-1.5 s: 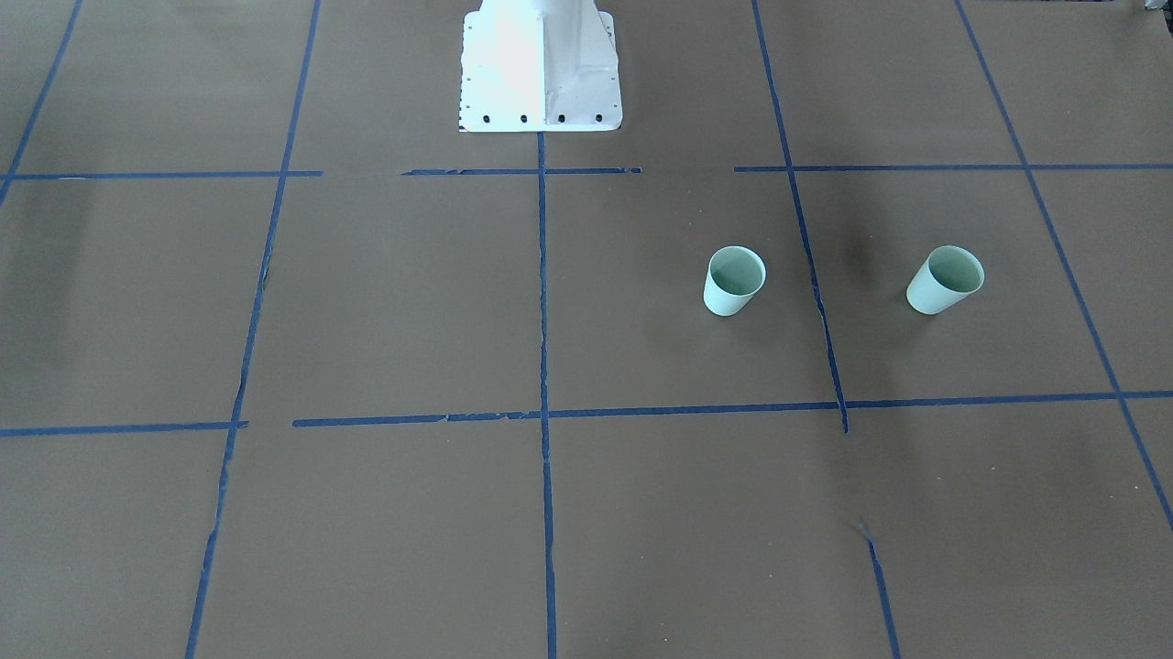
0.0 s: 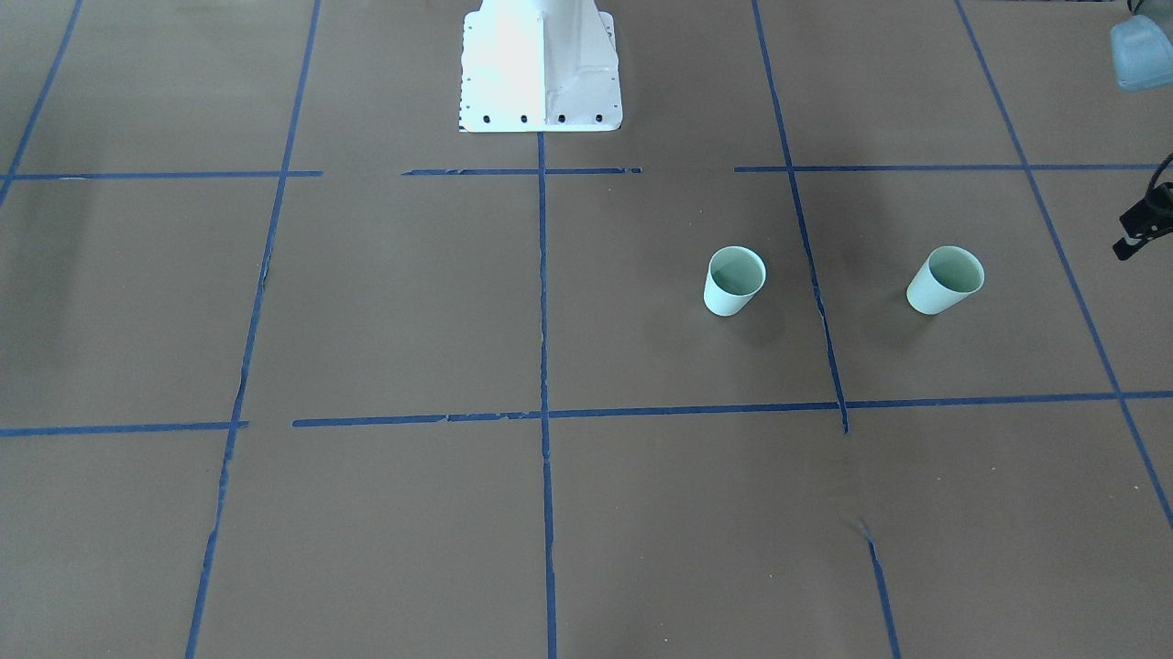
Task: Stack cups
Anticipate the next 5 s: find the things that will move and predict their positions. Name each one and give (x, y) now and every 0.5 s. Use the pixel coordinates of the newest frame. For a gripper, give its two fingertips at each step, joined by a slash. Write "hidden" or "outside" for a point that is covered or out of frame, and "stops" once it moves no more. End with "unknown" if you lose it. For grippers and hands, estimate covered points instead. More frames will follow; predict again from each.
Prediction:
mint green cup: (946, 280) (946, 280) (946, 280) (946, 280) (946, 280) (956, 256) (927, 235) (840, 219) (790, 233) (756, 251) (753, 255)
robot's left gripper: outside/(1123, 255) (1078, 260)/(1021, 262) (1038, 281)/(982, 282) (1011, 280)/(955, 279) (983, 280)/(947, 280) (966, 269)/(964, 269) (1001, 230)/(999, 230) (874, 211)/(872, 212) (789, 229)/(787, 229) (782, 247)/(780, 247) (777, 249)/(775, 249)

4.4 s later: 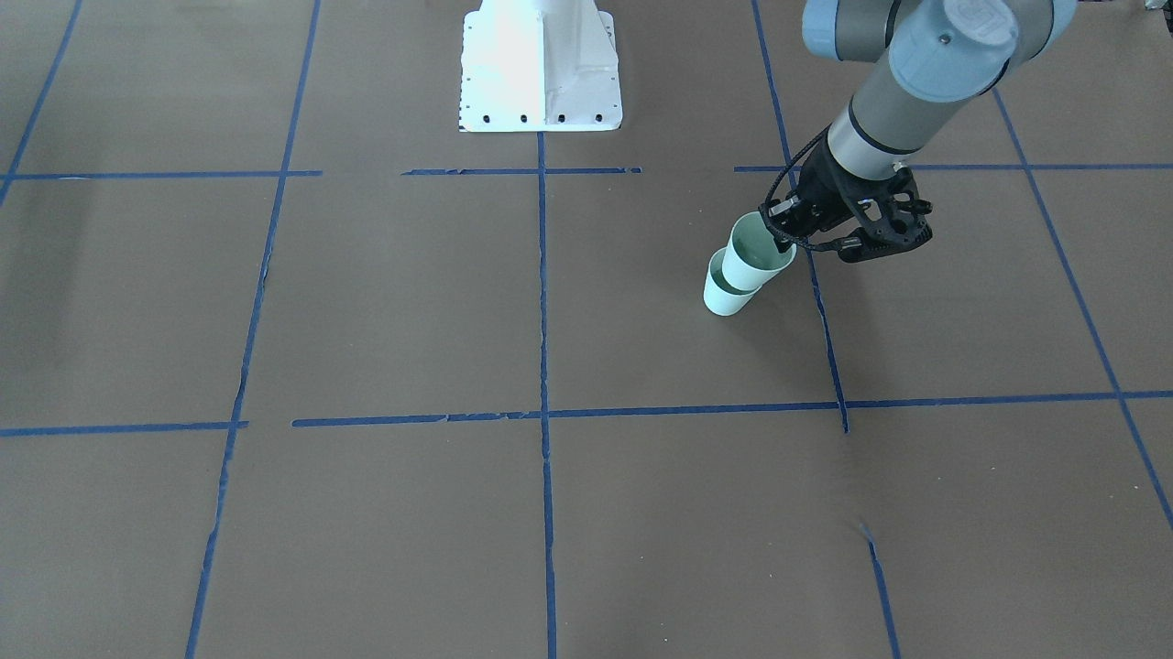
mint green cup: (757, 251) (754, 254) (751, 257) (749, 261) (740, 269) stops
robot's left gripper: (783, 246)/(781, 246) (778, 249)/(776, 249) (777, 249)/(774, 249) (775, 255)/(773, 255) (789, 252)/(750, 258) (861, 245)/(793, 246) (1056, 273)/(976, 263) outside/(1124, 241) outside/(1171, 228) outside outside

